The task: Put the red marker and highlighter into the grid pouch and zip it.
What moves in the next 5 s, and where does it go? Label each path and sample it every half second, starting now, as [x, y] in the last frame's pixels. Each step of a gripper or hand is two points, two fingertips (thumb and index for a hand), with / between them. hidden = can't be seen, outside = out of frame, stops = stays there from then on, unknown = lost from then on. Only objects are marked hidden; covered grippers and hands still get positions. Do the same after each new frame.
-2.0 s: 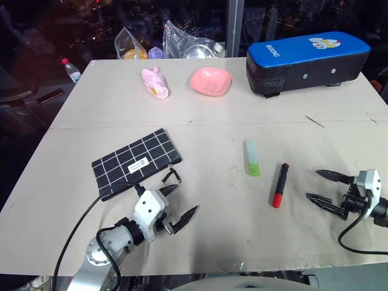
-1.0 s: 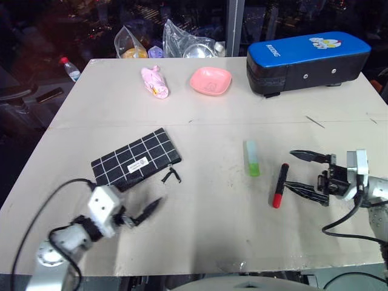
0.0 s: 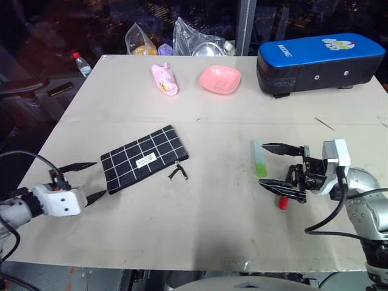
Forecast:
black grid pouch: [136, 164] [152, 154] [159, 142] [161, 137] [164, 136] [163, 139] [164, 133] [179, 127] [207, 122] [209, 127] [210, 132]
left gripper: [98, 162]/[107, 190] [122, 156]/[131, 184] [145, 157]/[146, 168] [149, 156]/[149, 160] [150, 153]/[151, 158] [153, 144]/[154, 157] [160, 142]/[160, 147] [168, 133]/[170, 137] [189, 127]/[190, 130] [193, 131]/[195, 134] [196, 136]/[198, 139]
right gripper: [258, 181]/[261, 145] [259, 182]/[263, 146] [260, 181]/[263, 146] [260, 181]/[264, 146] [260, 180]/[264, 146] [259, 180]/[264, 147] [258, 177]/[265, 144] [251, 158]/[262, 131] [227, 122]/[247, 115] [228, 127]/[239, 123] [229, 135]/[232, 132]

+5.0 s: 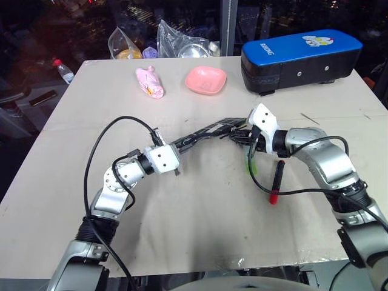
black grid pouch: [210, 132] [212, 134] [214, 135] [218, 137] [224, 139] [227, 138] [227, 138] [226, 134] [228, 131] [230, 129] [233, 128]
red and black marker: [280, 184] [280, 184] [280, 184] [280, 184] [280, 184] [280, 184] [280, 184] [280, 184] [280, 184] [279, 183] [280, 172]
left gripper: [196, 136]/[198, 139] [197, 138]/[199, 141] [196, 136]/[198, 139] [197, 137]/[199, 141] [200, 140]/[201, 143] [202, 138]/[203, 141] [204, 137]/[206, 140] [211, 133]/[213, 136] stops
right gripper: [229, 135]/[232, 132] [223, 142]/[225, 139] [218, 145]/[220, 141] [211, 145]/[212, 142] [213, 145]/[216, 135] [236, 143]/[239, 123] [233, 140]/[236, 132] [230, 145]/[239, 129] [247, 162]/[256, 150] [264, 180]/[273, 172] [281, 180]/[287, 174]

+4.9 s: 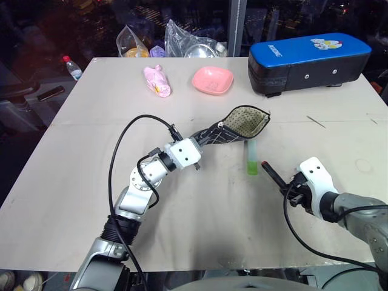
red and black marker: [280, 181] [281, 137] [264, 118] [232, 130] [217, 138] [215, 139] [215, 139] hidden hidden hidden hidden
green highlighter: [252, 158] [252, 158] [252, 158] [252, 158] [252, 158] [252, 158] [250, 154] [279, 125] [268, 117] [244, 125] [231, 130]
left gripper: [210, 130]/[212, 133] [217, 131]/[219, 135] [219, 132]/[221, 135] stops
right gripper: [279, 190]/[286, 184] [288, 141]/[290, 134] [269, 122]/[268, 113] [241, 132]/[239, 120] [262, 133]/[265, 102] [239, 166]/[259, 159] [250, 167]/[258, 161] [286, 133]/[289, 122] [280, 119]/[277, 107] [252, 128]/[248, 111] [264, 133]/[265, 105]
human hand on the right: outside outside outside outside outside [29, 135]/[39, 139] [8, 139]/[21, 140] [7, 148]/[18, 148] [13, 149]/[22, 149] [24, 143]/[33, 145] [29, 140]/[37, 144]

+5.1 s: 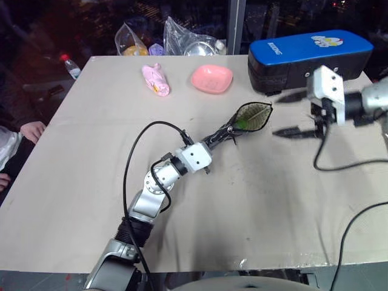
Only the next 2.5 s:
right gripper: [272, 133]/[275, 102] [220, 150]/[232, 136] [221, 138]/[224, 133] [242, 130]/[244, 126] [265, 122]/[268, 118] [275, 119]/[277, 115]
human hand on the right: [30, 139]/[38, 144] [29, 144]/[36, 145] [23, 147]/[32, 150] stops

